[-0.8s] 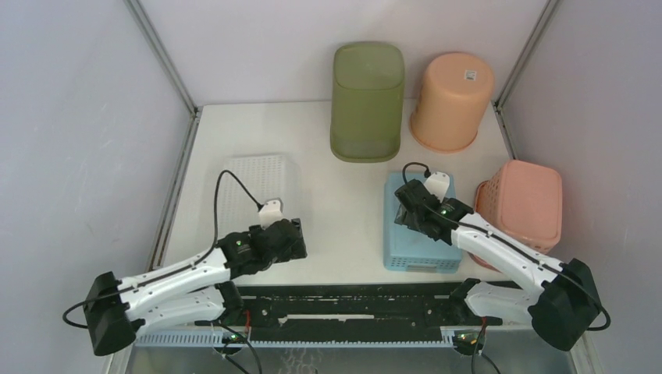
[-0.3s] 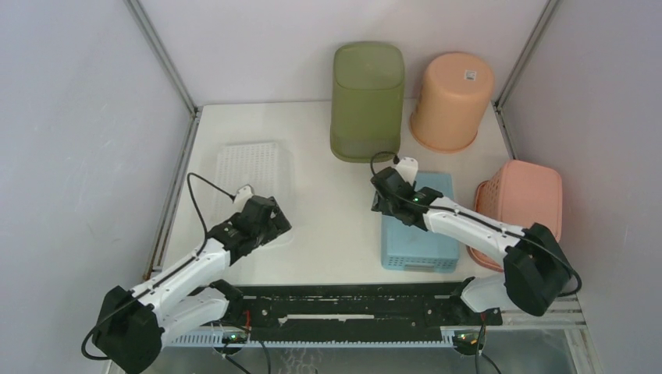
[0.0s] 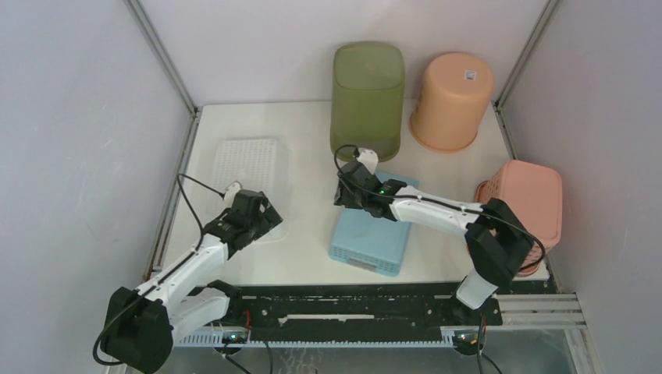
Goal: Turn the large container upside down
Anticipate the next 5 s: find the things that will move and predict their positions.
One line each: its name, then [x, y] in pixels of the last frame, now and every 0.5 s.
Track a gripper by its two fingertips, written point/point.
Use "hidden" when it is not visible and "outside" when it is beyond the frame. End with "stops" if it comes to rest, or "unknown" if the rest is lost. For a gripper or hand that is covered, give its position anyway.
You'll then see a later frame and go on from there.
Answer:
blue plastic basket: [374, 224] [337, 220] [314, 218] [297, 211] [275, 201] [268, 196] [267, 193] [269, 173] [275, 148] [280, 134] [280, 134]
white perforated basket: [248, 189] [241, 187] [237, 185] [224, 181] [202, 178] [193, 177] [193, 177] [195, 166] [199, 148] [204, 136] [204, 136]
robot's left gripper: [256, 232]/[277, 217] [247, 228]/[267, 211] [244, 226]/[263, 208] [236, 224]/[255, 205] [228, 210]/[243, 189] [215, 202]/[232, 178] [203, 234]/[217, 207] [200, 219]/[210, 192] [209, 185]/[218, 161] [215, 165]/[227, 142] [217, 157]/[238, 142]
robot's right gripper: [336, 199]/[351, 200] [278, 197]/[293, 196] [363, 201]/[377, 203] [339, 210]/[350, 213] [303, 176]/[313, 180] [289, 213]/[304, 210] [272, 265]/[285, 259] [267, 212]/[280, 210] [273, 178]/[286, 180] [282, 165]/[296, 168] [320, 181]/[338, 177]

